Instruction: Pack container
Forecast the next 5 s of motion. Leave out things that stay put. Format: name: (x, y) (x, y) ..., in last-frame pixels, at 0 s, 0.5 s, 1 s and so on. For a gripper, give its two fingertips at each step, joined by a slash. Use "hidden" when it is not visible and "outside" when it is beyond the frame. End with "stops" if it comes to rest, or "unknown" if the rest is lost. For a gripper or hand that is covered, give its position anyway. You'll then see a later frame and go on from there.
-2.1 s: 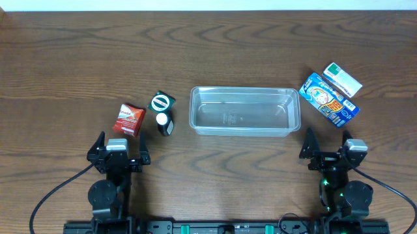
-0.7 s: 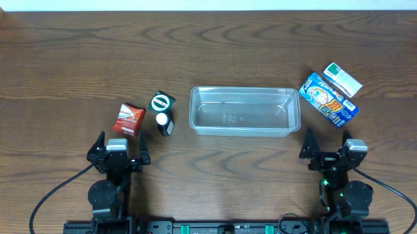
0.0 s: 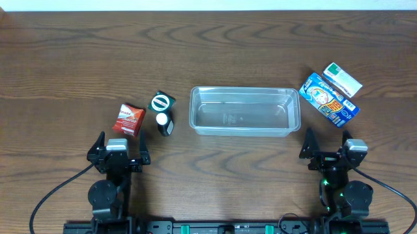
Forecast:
blue printed box: (329, 100) (329, 100) (329, 100) (329, 100) (329, 100) (329, 100) (328, 101) (328, 99) (327, 82) (276, 70) (258, 96)
robot's right gripper: (309, 129)/(342, 131) (308, 129)/(341, 130) (303, 129)/(336, 127) (324, 82)/(362, 84) (342, 62)/(380, 65) (324, 81)/(352, 80) (318, 98)/(335, 98) (330, 99)/(330, 99) (340, 73)/(340, 73) (270, 75)/(270, 75) (260, 91)/(260, 91)

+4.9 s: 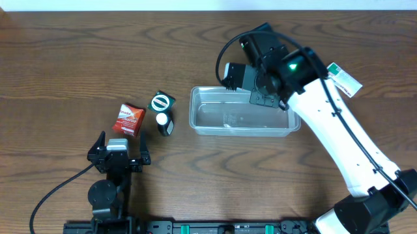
blue printed box: (259, 94) (257, 103) (259, 107) (260, 110) stops
robot's right gripper: (261, 88)/(261, 88) (254, 103)/(254, 103) (259, 107)/(259, 107) (261, 106)/(261, 106) (261, 112)/(261, 112) (260, 113)/(260, 111) (259, 116)/(259, 109) (257, 118)/(260, 107) (238, 111)/(238, 110) (252, 98)/(252, 98) (253, 100)/(253, 100)

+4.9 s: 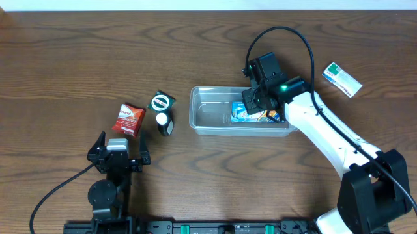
blue printed box: (259, 112) (260, 119) (262, 121) (262, 121) (260, 119) (259, 116) (259, 116) (259, 116) (259, 116) (262, 117) (265, 117)
robot's right gripper: (253, 99)/(253, 99) (253, 113)/(253, 113) (252, 114)/(252, 114) (252, 115)/(252, 115) (250, 122)/(250, 122) (248, 123)/(248, 123) (242, 118)/(244, 118) (223, 114)/(228, 112) (219, 119)/(224, 118) (224, 118)/(228, 118) (223, 118)/(233, 117)

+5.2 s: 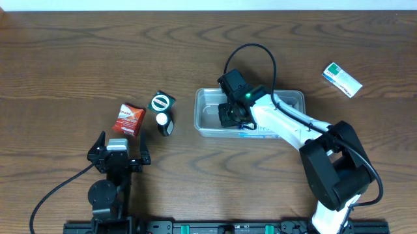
white and green box: (342, 79) (342, 79) (342, 79) (342, 79) (342, 79) (342, 79) (341, 80) (341, 80) (332, 62) (307, 60) (277, 70)
robot's right gripper: (223, 119)/(235, 118) (221, 93)/(243, 89) (315, 47)/(350, 47) (337, 67)/(368, 61) (329, 84)/(354, 74) (329, 89)/(349, 80) (332, 86)/(346, 84) (333, 88)/(345, 89) (331, 65)/(343, 64) (284, 72)/(294, 67) (262, 80)/(270, 73)

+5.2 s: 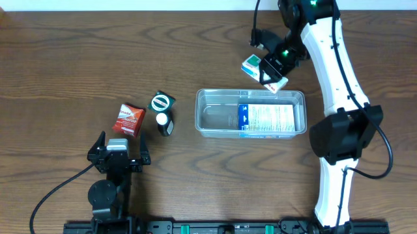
white and green box: (265, 73) (272, 98) (276, 108) (279, 117) (278, 119) (278, 119) (277, 122) stops
robot's right gripper: (263, 85)/(272, 77) (272, 111)/(279, 102) (270, 124)/(277, 114) (277, 117)/(285, 108) (272, 114)/(278, 109) (262, 112)/(268, 109) (263, 120)/(270, 118) (266, 109)/(271, 107) (332, 61)/(371, 57) (365, 66)/(406, 72) (365, 66)/(405, 72)

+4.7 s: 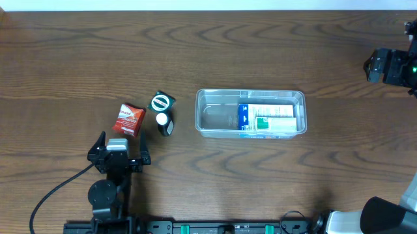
small red box: (129, 120) (129, 120) (129, 120) (129, 120) (129, 120) (129, 120) (128, 120) (130, 115) (143, 94) (156, 73) (211, 84)
robot's left gripper: (105, 133)/(140, 132) (98, 130)/(135, 127) (109, 114)/(142, 114) (113, 109)/(143, 112) (109, 118)/(137, 118) (113, 121)/(141, 123) (117, 123)/(139, 125) (118, 125)/(138, 123) (112, 108)/(132, 102) (150, 77)/(167, 75) (200, 85)/(222, 87)

